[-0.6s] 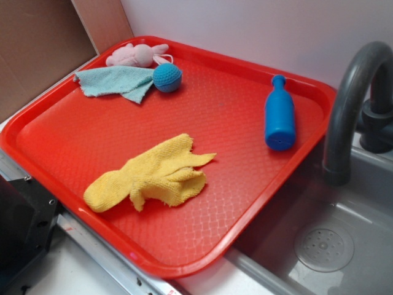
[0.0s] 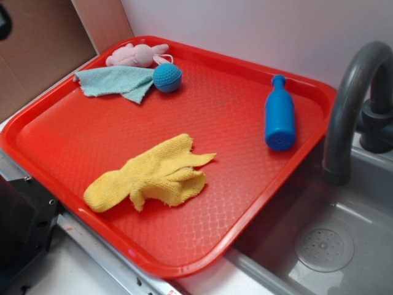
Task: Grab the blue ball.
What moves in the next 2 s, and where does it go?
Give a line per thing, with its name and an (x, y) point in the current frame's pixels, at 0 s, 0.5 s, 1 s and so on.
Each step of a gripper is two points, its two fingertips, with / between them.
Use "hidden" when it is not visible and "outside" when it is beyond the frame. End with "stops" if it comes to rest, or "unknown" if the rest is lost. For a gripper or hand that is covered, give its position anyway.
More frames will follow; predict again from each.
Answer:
robot's right gripper: outside/(5, 31) (31, 34)/(78, 23) (108, 52)/(154, 40) (143, 69)/(186, 62) (152, 82)/(194, 77)

